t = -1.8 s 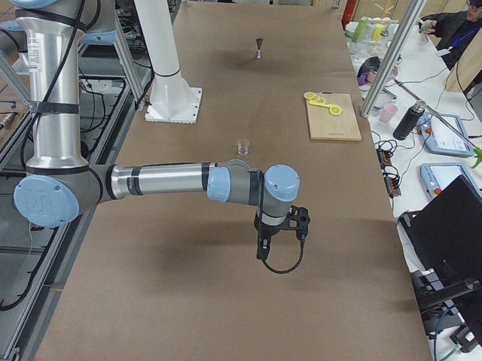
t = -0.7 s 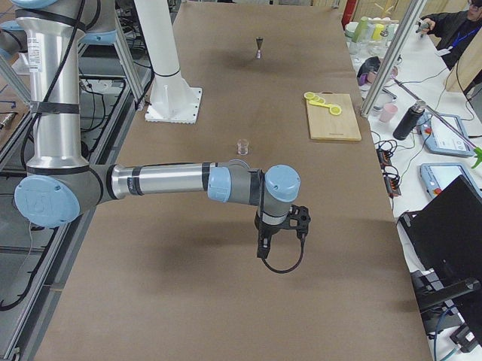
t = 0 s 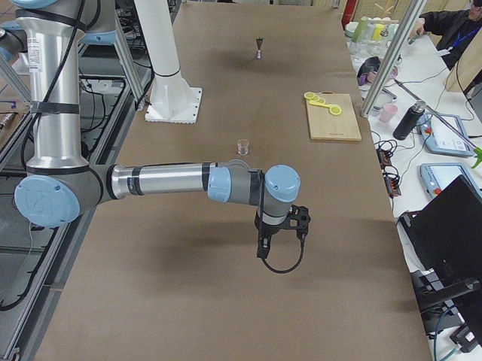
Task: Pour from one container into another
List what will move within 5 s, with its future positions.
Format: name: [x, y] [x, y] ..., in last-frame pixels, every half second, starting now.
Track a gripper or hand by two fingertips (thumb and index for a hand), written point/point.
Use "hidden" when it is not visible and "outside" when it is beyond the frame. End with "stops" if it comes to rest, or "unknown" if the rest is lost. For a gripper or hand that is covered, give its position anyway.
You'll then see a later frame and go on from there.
human hand on the left: [416, 35]/[411, 38] [415, 35]/[410, 39] [423, 33]/[420, 36] [451, 23]/[455, 25] [465, 17]/[469, 17] [471, 13]/[474, 10] [477, 9]/[478, 3] stops
robot's left gripper: outside/[271, 2] outside/[271, 2] outside/[271, 2] outside/[271, 2] outside/[271, 2] outside/[269, 2] outside/[262, 1] outside outside outside outside
robot's right gripper: [263, 227]/[260, 253] [263, 228]/[260, 254] [263, 227]/[260, 253] [263, 227]/[260, 253] [263, 226]/[260, 252] [264, 225]/[262, 251] [265, 219]/[264, 244] [275, 204]/[280, 228] [282, 175]/[292, 197] [278, 162]/[291, 180] [271, 155]/[284, 172]

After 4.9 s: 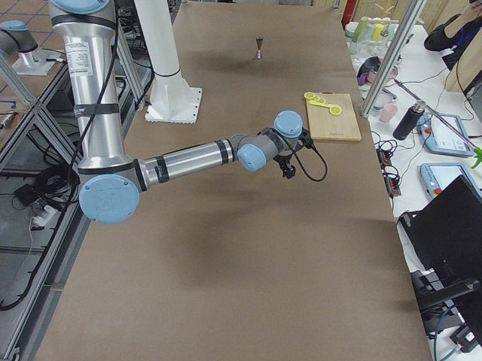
robot's left gripper: outside outside outside/[257, 6] outside/[255, 9] [264, 2]/[254, 12] [263, 6]/[253, 16] [258, 16]/[249, 24] [254, 24]/[245, 31] [253, 28]/[246, 34] stops
robot's right gripper: [272, 158]/[285, 175] [265, 149]/[280, 165] [256, 145]/[273, 157] [249, 139]/[267, 149] [242, 147]/[262, 153] [241, 153]/[261, 157] [241, 154]/[261, 158] [236, 150]/[255, 152] stops

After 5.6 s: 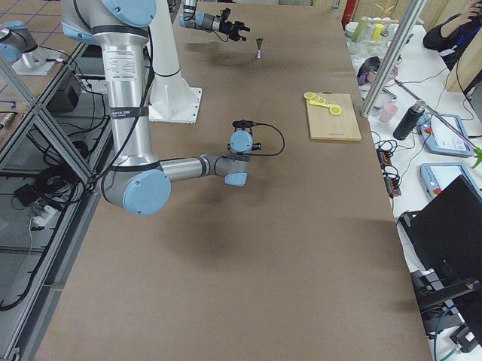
metal jigger: [259, 48] [259, 48] [259, 48] [259, 48] [259, 48] [259, 48] [259, 48] [259, 48] [259, 51] [259, 56] [259, 59]
robot's left gripper: [250, 29]/[247, 38] [250, 32]/[247, 40] [249, 37]/[247, 45] [252, 40]/[250, 48] [256, 42]/[255, 50] [260, 45]/[259, 53] [263, 45]/[263, 52] [264, 47]/[264, 50] [265, 47]/[265, 49] [266, 55]/[265, 57] [267, 63]/[266, 65]
robot's right gripper: [237, 149]/[255, 148] [237, 148]/[253, 148] [238, 148]/[251, 148] [238, 148]/[251, 148] [242, 149]/[252, 149] [254, 146]/[265, 146] [268, 144]/[279, 144] [271, 144]/[282, 143] [277, 137]/[288, 137] [286, 122]/[299, 122] [275, 105]/[288, 104]

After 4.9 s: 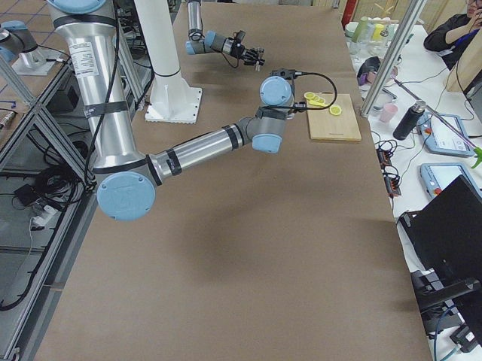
small clear glass cup: hidden hidden hidden hidden hidden hidden [299, 79] [300, 72] [301, 66] [302, 63] [302, 62]
metal jigger: [259, 59] hidden hidden hidden hidden hidden hidden hidden [283, 78] stops
robot's left gripper: [266, 62]/[265, 64] [272, 71]/[271, 74] [278, 79]/[276, 82] [292, 77]/[289, 80] [293, 78]/[291, 81] stops
robot's right gripper: [279, 108]/[292, 107] [269, 98]/[282, 97] [267, 98]/[280, 97] [267, 99]/[280, 98] [266, 97]/[279, 97] [278, 87]/[291, 87] [294, 80]/[306, 79] [296, 73]/[308, 70] [295, 70]/[306, 66] [294, 69]/[305, 65] [298, 66]/[308, 63]

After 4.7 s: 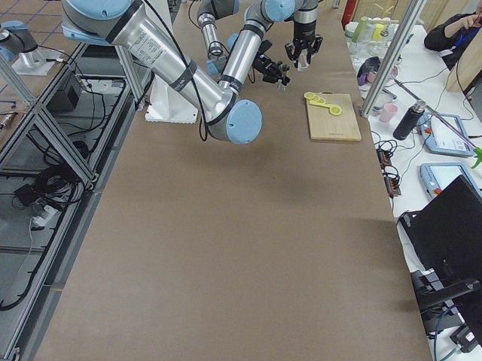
small clear glass cup: [303, 62] [301, 62] [300, 62] [296, 63] [292, 64] [290, 65] stops
robot's right gripper: [297, 67]/[307, 64] [297, 66]/[308, 64] [294, 66]/[305, 65] [289, 65]/[300, 65] [284, 68]/[295, 68] [283, 70]/[293, 71] [283, 70]/[293, 72] [283, 67]/[293, 70] stops

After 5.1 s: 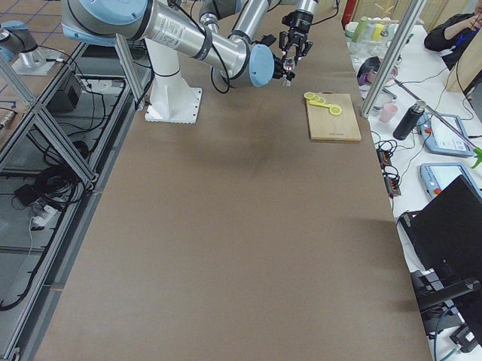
small clear glass cup: [289, 64] [292, 65] [296, 67] [299, 68] [293, 80] [288, 89] hidden hidden hidden hidden hidden
metal jigger: [288, 74] [288, 70] [289, 66] [289, 61] hidden hidden hidden hidden [260, 35] [260, 36] [263, 31]
human hand on the left: [478, 21]/[480, 17] [478, 19]/[480, 14] [478, 18]/[480, 12] [477, 16]/[480, 10] [477, 17]/[480, 11] [477, 17]/[480, 12] [477, 16]/[480, 10] stops
robot's left gripper: [295, 76]/[293, 78] [295, 76]/[293, 78] [295, 76]/[292, 79] [294, 67]/[292, 69] [298, 47]/[296, 49] [288, 35]/[286, 37] [279, 33]/[277, 34] [272, 34]/[270, 35] [264, 36]/[263, 37] [265, 36]/[264, 38] [268, 30]/[267, 32]
robot's right gripper: [283, 63]/[293, 67] [289, 64]/[299, 66] [294, 64]/[305, 64] [293, 72]/[304, 70] [287, 86]/[298, 82] [282, 96]/[293, 92] [284, 111]/[295, 108] [288, 128]/[300, 126] [280, 139]/[290, 136] [274, 147]/[284, 144] [277, 157]/[287, 154]

